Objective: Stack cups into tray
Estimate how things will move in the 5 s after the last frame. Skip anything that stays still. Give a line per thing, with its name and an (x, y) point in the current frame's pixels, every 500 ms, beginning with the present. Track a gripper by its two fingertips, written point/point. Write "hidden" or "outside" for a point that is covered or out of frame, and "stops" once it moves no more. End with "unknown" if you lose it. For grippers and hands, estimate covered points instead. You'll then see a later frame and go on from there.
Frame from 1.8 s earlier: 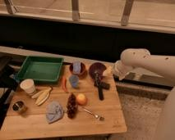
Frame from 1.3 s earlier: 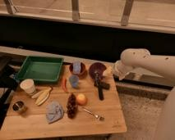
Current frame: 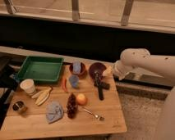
robot's right gripper: (105, 74)/(121, 78) (101, 74)/(117, 77) (99, 74)/(114, 76) (85, 75)/(100, 75) (68, 78)/(84, 73) (63, 79)/(79, 74) (59, 81)/(75, 75) (39, 84)/(55, 77) (27, 87)/(44, 78) (28, 87)/(44, 79) (21, 98)/(38, 89)

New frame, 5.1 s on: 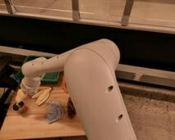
small metal cup: (19, 107) (19, 107) (19, 107) (19, 107) (19, 107) (19, 107) (20, 107) (19, 108) (19, 107) (23, 103) (34, 91)
robot's right gripper: (20, 100)/(36, 91) (13, 100)/(30, 92) (12, 101)/(29, 93) (11, 105)/(29, 96) (13, 107)/(31, 98) (17, 107)/(30, 101) (23, 105)/(26, 104) (24, 105)/(25, 104) (24, 103)/(25, 103) (26, 101)/(27, 100) (39, 88)/(40, 88)

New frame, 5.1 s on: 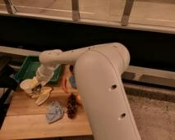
small metal cup: (36, 89) (34, 74) (29, 76) (24, 77) (21, 80) (24, 82) (27, 82) (27, 82) (29, 83) (31, 84) (31, 84)
robot's right gripper: (41, 85)/(42, 85) (40, 71)/(42, 70) (33, 67)/(34, 66) (27, 70)/(28, 70) (25, 76)/(26, 75) (28, 79)/(29, 78) (28, 79)/(34, 77) (22, 80)/(37, 75) (21, 80)/(37, 74) (20, 80)/(37, 74) (23, 82)/(40, 76)

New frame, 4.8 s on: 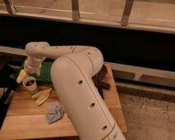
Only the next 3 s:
small metal cup: (31, 84) (31, 84) (31, 84) (31, 84) (30, 84) (31, 83) (32, 81)
white paper cup: (30, 84) (30, 84) (30, 84) (30, 84) (30, 84) (31, 83) (32, 80)
robot's right gripper: (21, 81)/(38, 75) (27, 82)/(43, 77) (29, 81)/(46, 75) (32, 80)/(41, 77) (35, 79)/(36, 79) (38, 78)/(39, 77) (43, 73)/(44, 73)

